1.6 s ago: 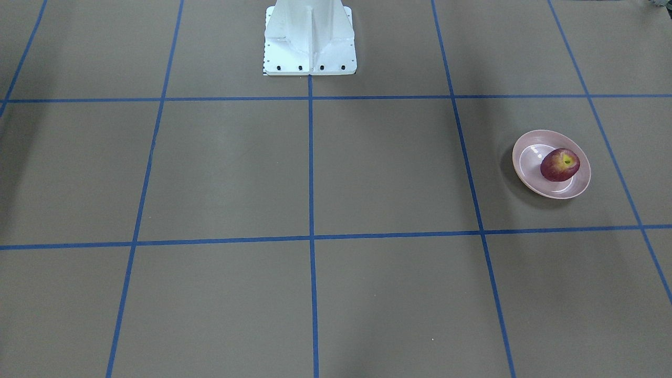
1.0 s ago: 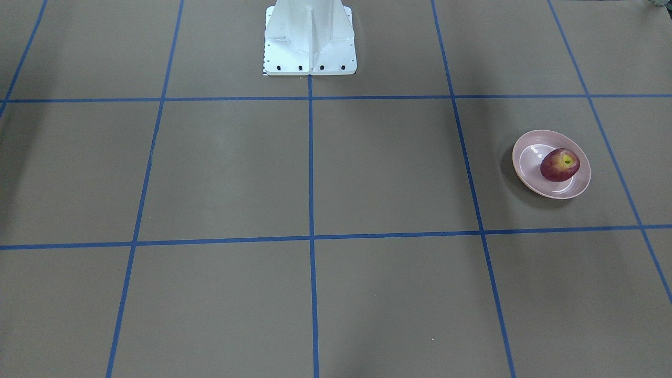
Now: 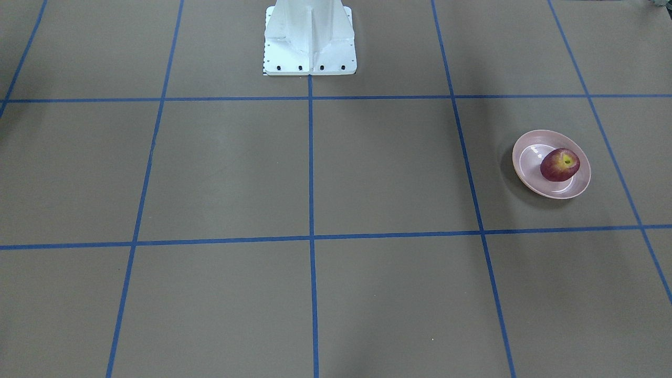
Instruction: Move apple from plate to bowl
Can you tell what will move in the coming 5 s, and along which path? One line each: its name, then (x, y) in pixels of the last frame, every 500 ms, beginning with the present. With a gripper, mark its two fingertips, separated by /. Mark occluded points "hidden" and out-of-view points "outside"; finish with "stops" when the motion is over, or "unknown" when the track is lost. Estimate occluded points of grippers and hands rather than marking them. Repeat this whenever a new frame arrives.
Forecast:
pink bowl: hidden hidden hidden hidden hidden (27, 208) (170, 202) (252, 193) (303, 181) (319, 180) (319, 181)
robot's right gripper: outside outside outside outside outside (5, 203)/(4, 204) (147, 198)/(146, 198) (270, 177)/(269, 176) (298, 170)/(297, 170) (300, 178)/(282, 173) (259, 201)/(225, 194)

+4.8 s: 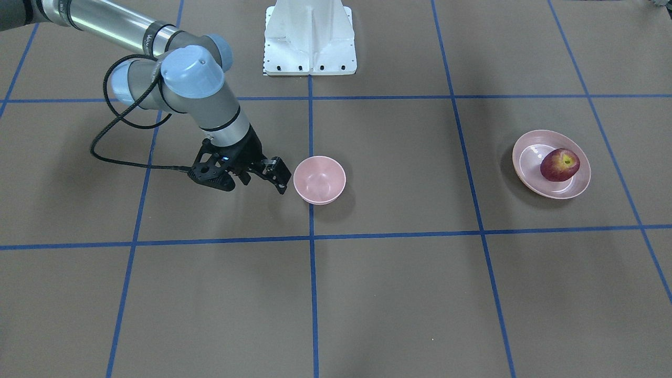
red apple: (560, 165) (560, 165) (560, 165) (560, 165) (560, 165) (560, 165) (560, 165) (560, 165) (555, 165) (496, 171) (420, 178)
robot's left gripper: outside outside outside (669, 159)/(630, 144) (612, 167)/(576, 156) (595, 170)/(560, 160) (583, 171)/(549, 161) (576, 175)/(543, 165) (566, 175)/(538, 166) (535, 180)/(506, 173) (442, 182)/(412, 179)
robot's right gripper: (285, 190)/(254, 182) (204, 220)/(164, 216) (104, 226)/(58, 230) (2, 203)/outside outside outside stops

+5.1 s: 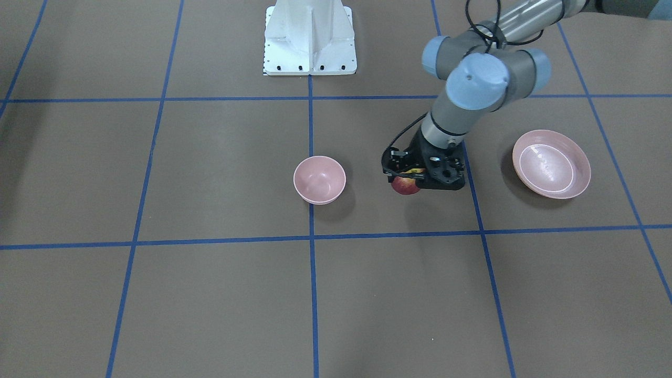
red apple: (407, 180) (376, 180) (344, 180) (320, 181) stops
robot's left gripper: (424, 180)/(393, 178) (354, 178)/(322, 179) (335, 173)/(304, 175) (338, 173)/(302, 176) (338, 172)/(301, 174) (393, 176)/(355, 174) (507, 176)/(468, 168) (655, 161)/(610, 154) outside/(670, 124) outside outside

